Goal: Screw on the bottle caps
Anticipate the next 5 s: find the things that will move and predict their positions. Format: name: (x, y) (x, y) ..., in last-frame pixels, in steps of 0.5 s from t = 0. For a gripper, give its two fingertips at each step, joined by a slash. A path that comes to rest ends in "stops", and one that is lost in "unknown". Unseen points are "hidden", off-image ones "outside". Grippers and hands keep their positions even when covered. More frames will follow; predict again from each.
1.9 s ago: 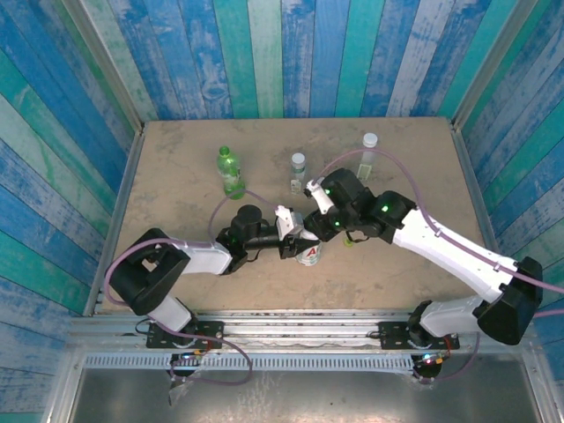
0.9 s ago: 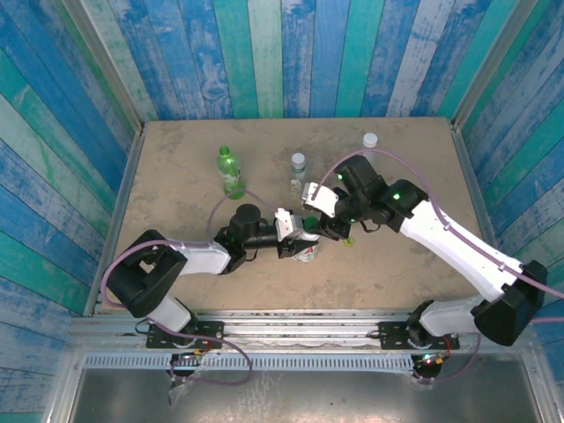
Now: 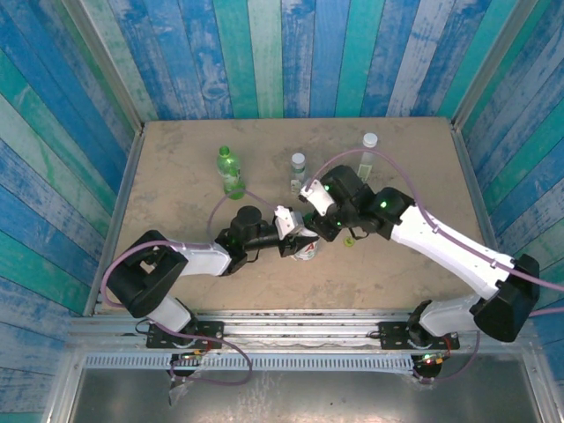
white bottle with red A: (306, 240) (303, 237) (303, 237) (304, 239) (305, 238) (310, 225) (329, 182) (329, 172) stops
dark green cap: (310, 219) (308, 216) (308, 217) (309, 219) (312, 218) (320, 206) (335, 164) (332, 149) stops
robot's left gripper: (311, 221)/(317, 237) (308, 218)/(315, 234) (311, 224)/(315, 241) (310, 223)/(315, 240) (310, 222)/(316, 238) (297, 211)/(312, 237) (278, 223)/(295, 244) (260, 220)/(281, 238) (259, 221)/(279, 239) (231, 202)/(256, 213) (203, 163)/(232, 167)
robot's right gripper: (306, 226)/(315, 216) (305, 224)/(320, 214) (305, 232)/(311, 213) (305, 230)/(308, 218) (304, 227)/(313, 218) (318, 215)/(326, 204) (328, 167)/(336, 158) (327, 154)/(334, 146) (326, 154)/(337, 141) (324, 163)/(340, 141) (299, 201)/(313, 174)

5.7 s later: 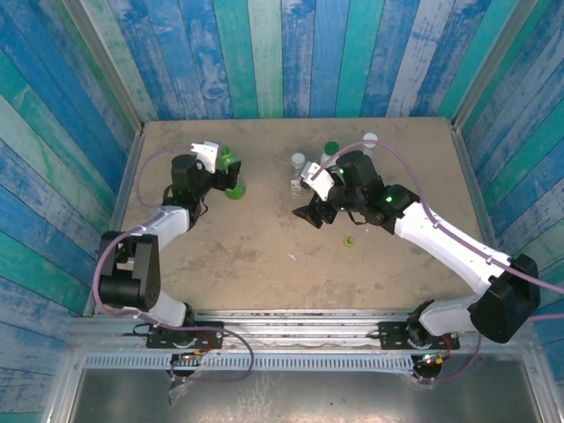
green plastic bottle: (231, 174) (238, 178) (249, 184) (275, 206) (298, 225) stops
robot's left gripper: (213, 156)/(239, 163) (224, 160)/(241, 166) (245, 168)/(259, 178) (301, 209)/(306, 227) (300, 207)/(308, 236) (299, 200)/(308, 231) (298, 204)/(305, 228) (302, 208)/(306, 229) stops
robot's right gripper: (294, 212)/(308, 185) (294, 212)/(307, 186) (298, 216)/(313, 191) (320, 214)/(341, 192) (321, 215)/(342, 193) (320, 219)/(341, 197) (321, 220)/(342, 198) (323, 221)/(344, 198) (335, 220)/(359, 211) (344, 236)/(360, 232) (344, 240)/(356, 238)

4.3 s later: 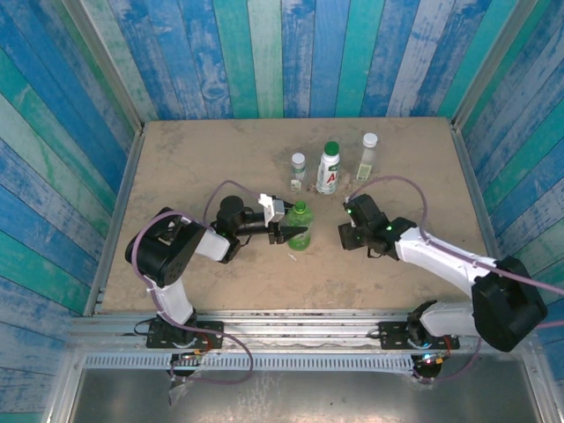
green plastic bottle: (300, 226) (300, 226) (300, 226) (300, 226) (300, 226) (299, 224) (295, 217) stops
yellow-green cap: hidden hidden hidden hidden (329, 241) (316, 246) (316, 246) (319, 244) (323, 233) (320, 220) (314, 211)
robot's left gripper: (303, 210)/(307, 228) (304, 210)/(307, 228) (304, 209)/(307, 228) (304, 209)/(307, 227) (304, 209)/(308, 227) (303, 207)/(307, 226) (297, 201)/(303, 218) (291, 197)/(301, 217) (283, 194)/(296, 220) (275, 191)/(290, 225) (298, 195)/(307, 227)
robot's right gripper: (342, 233)/(361, 228) (345, 239)/(358, 237) (345, 242)/(354, 239) (345, 234)/(355, 231) (334, 221)/(345, 217) (325, 237)/(336, 234) (316, 244)/(322, 242) (320, 243)/(320, 243) (329, 230)/(329, 230) (326, 216)/(326, 215) (318, 207)/(318, 207)

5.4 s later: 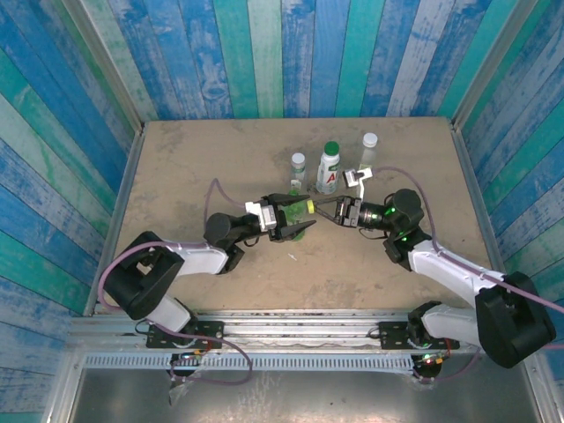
yellow-green cap: (310, 206) (310, 207) (311, 210) (315, 218) (325, 237) hidden (329, 269) (328, 272) stops
robot's left gripper: (309, 198)/(314, 220) (310, 202)/(314, 217) (312, 203)/(315, 215) (313, 207)/(316, 218) (327, 236)/(328, 248) (332, 249)/(332, 259) (330, 264)/(329, 274) (330, 265)/(330, 282) (333, 257)/(333, 277) (302, 225)/(312, 258) (270, 211)/(289, 235)
robot's right gripper: (311, 207)/(311, 207) (312, 207)/(312, 207) (311, 209)/(311, 209) (332, 199)/(334, 200) (354, 199)/(367, 200) (383, 205)/(408, 207) (385, 209)/(411, 211) (382, 210)/(407, 213) (376, 211)/(400, 213) (365, 213)/(393, 212) (334, 229)/(360, 216)

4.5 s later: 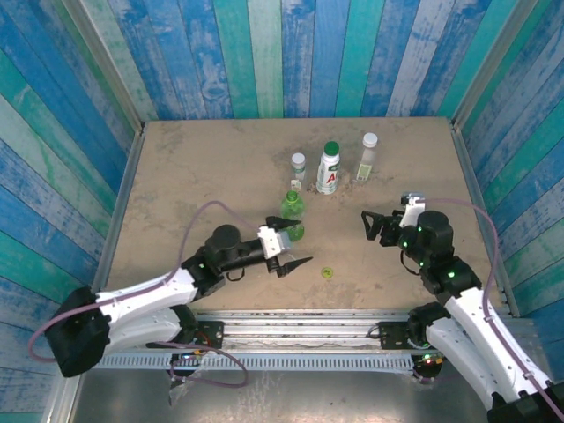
yellow-green cap: (327, 273) (327, 273) (327, 273) (327, 273) (327, 273) hidden hidden hidden (315, 228) (306, 210) (298, 200)
robot's left gripper: (301, 225)/(311, 258) (270, 210)/(289, 235) (282, 199)/(300, 222) (292, 201)/(304, 219) (292, 202)/(302, 218) (292, 202)/(302, 218) (292, 202)/(302, 218) (292, 202)/(302, 218) (293, 203)/(303, 220) (296, 205)/(304, 223) (297, 206)/(305, 224)
robot's right gripper: (364, 213)/(392, 212) (334, 230)/(359, 216) (327, 233)/(352, 218) (329, 231)/(354, 217) (322, 245)/(342, 232) (319, 269)/(332, 259) (322, 274)/(331, 268) (324, 273)/(330, 269) (317, 247)/(325, 243) (301, 208)/(309, 202) (293, 202)/(300, 196)

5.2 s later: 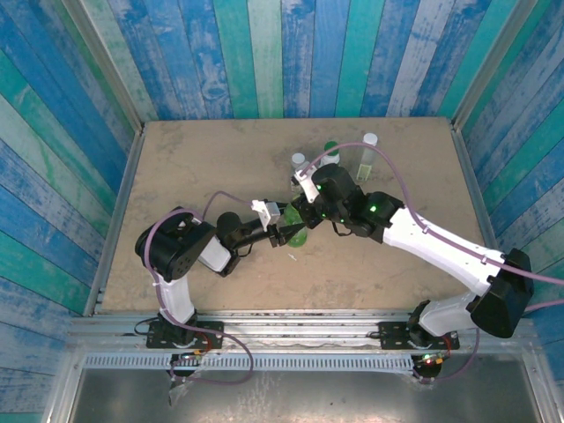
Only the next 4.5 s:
robot's right gripper: (293, 203)/(301, 198) (292, 203)/(298, 196) (292, 202)/(299, 196) (293, 201)/(300, 195) (292, 208)/(305, 197) (296, 195)/(308, 186) (300, 196)/(306, 192) (299, 199)/(304, 196) (297, 218)/(300, 215) (300, 202)/(307, 198)

